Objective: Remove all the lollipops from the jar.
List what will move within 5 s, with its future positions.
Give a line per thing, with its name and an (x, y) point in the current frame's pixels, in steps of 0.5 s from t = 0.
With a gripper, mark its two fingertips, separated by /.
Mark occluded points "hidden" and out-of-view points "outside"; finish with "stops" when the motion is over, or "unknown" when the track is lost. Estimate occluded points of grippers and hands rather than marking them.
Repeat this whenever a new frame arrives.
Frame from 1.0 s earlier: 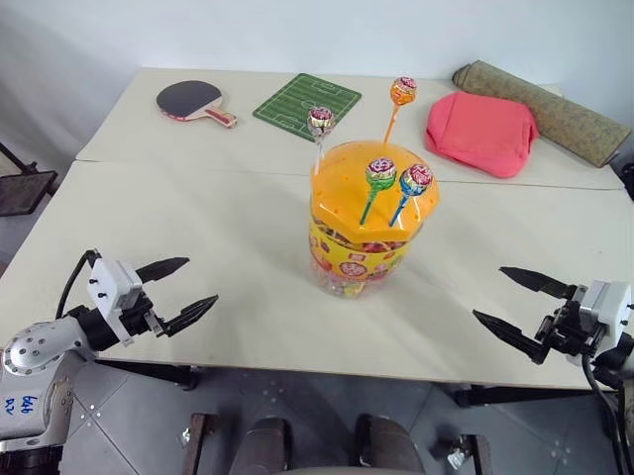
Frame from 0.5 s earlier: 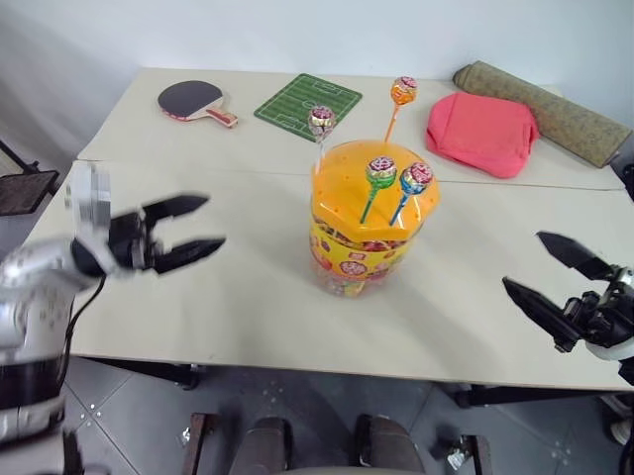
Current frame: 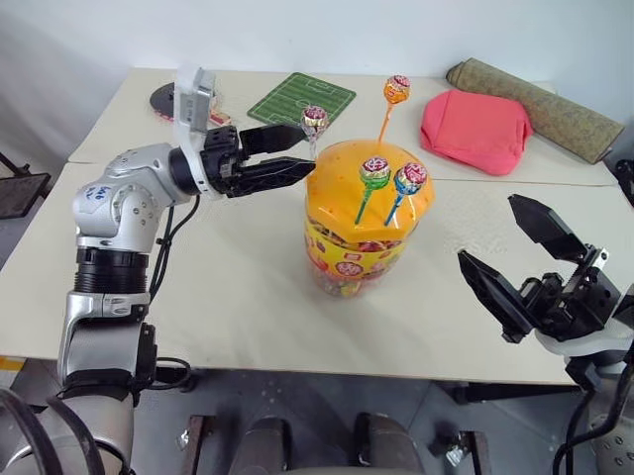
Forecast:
brown lollipop with white stick: (314, 137) (314, 129) (206, 153) (186, 283) (183, 295) stops
blue lollipop: (406, 190) (415, 191) (410, 194) (422, 194) (416, 193) (412, 191) (458, 191) (529, 211) (525, 250) (527, 276) (530, 282)
green lollipop: (371, 186) (382, 189) (378, 194) (389, 192) (383, 191) (379, 189) (381, 188) (382, 192) (375, 189) (379, 190) (395, 178)
left gripper: (308, 133)/(317, 164) (323, 137)/(326, 141) (217, 158)/(219, 162) (181, 269)/(187, 280) (180, 207)/(192, 247) (198, 208)/(204, 250) (202, 215)/(205, 263) (218, 217)/(217, 273) (216, 208)/(217, 264) (219, 207)/(220, 258) (224, 208)/(224, 259)
right gripper: (508, 196)/(459, 251) (496, 179)/(446, 240) (441, 215)/(424, 297) (442, 248)/(441, 318) (446, 194)/(430, 254) (404, 193)/(394, 229) (446, 208)/(443, 214) (525, 205)/(518, 219) (524, 192)/(505, 229) (419, 176)/(404, 237) (371, 169)/(364, 216)

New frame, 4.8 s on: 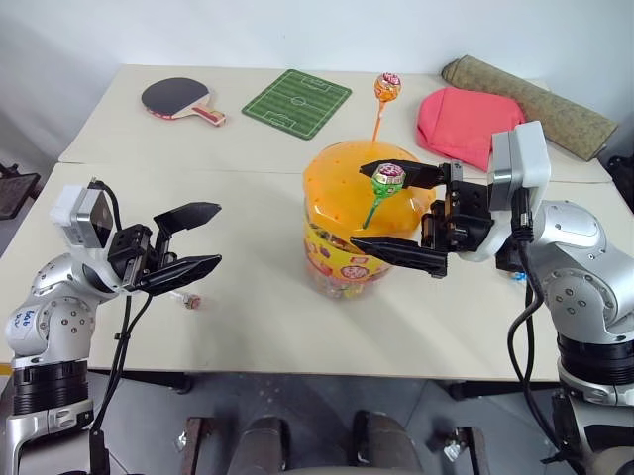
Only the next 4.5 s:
green lollipop: (383, 191) (409, 162) (467, 203) (536, 269) (555, 289) hidden hidden (566, 293) (561, 289) (558, 284)
orange lollipop: (385, 102) (383, 102) (383, 101) (383, 100) (383, 99) (387, 98) (388, 94) (471, 116) (548, 197) (542, 273)
left gripper: (222, 208)/(222, 257) (226, 209)/(226, 261) (236, 220)/(235, 277) (247, 235)/(246, 297) (226, 205)/(228, 256) (208, 183)/(216, 221) (206, 179)/(215, 217) (226, 200)/(230, 249) (246, 229)/(247, 284) (242, 236)/(248, 285)
right gripper: (359, 169)/(350, 239) (385, 168)/(381, 189) (452, 214)/(449, 220) (533, 275)/(529, 282) (517, 204)/(501, 232) (430, 116)/(409, 150) (382, 97)/(368, 113) (463, 122)/(459, 126) (544, 200)/(540, 204) (553, 267)/(545, 274)

